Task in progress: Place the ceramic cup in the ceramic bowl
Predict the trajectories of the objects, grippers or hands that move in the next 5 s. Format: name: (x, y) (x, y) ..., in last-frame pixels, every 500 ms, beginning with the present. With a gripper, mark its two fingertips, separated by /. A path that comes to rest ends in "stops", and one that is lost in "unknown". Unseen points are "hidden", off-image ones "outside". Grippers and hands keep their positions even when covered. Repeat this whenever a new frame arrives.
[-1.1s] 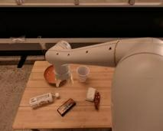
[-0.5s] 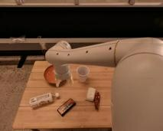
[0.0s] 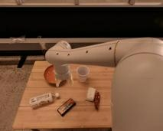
robot's right gripper: (57, 86)/(73, 84) (57, 86)/(73, 84) (60, 83)/(76, 81) (63, 79)/(77, 76) (69, 74)/(82, 72) (70, 77)/(80, 75) (74, 76)/(75, 75) (69, 68)/(70, 68) (56, 64)/(57, 63) (44, 70)/(51, 65) (41, 78)/(55, 67)

